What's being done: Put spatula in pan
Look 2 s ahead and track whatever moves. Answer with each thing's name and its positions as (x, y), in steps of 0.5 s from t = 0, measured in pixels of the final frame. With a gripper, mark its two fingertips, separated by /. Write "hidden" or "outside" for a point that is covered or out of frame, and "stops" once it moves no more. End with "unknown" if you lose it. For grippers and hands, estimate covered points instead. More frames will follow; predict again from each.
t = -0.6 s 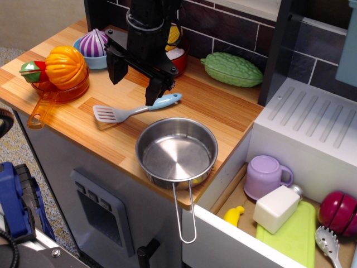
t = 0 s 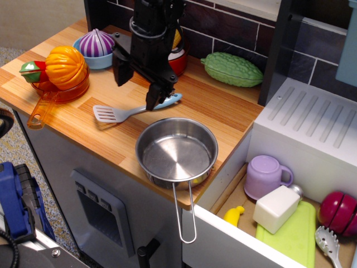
white spatula with blue handle: (136, 109) (136, 109) (135, 111) (128, 112) (116, 102)
black robot gripper: (119, 86)/(150, 110) (132, 86)/(157, 110) (138, 92)/(156, 111) (139, 100)/(150, 111) (132, 95)/(141, 104)

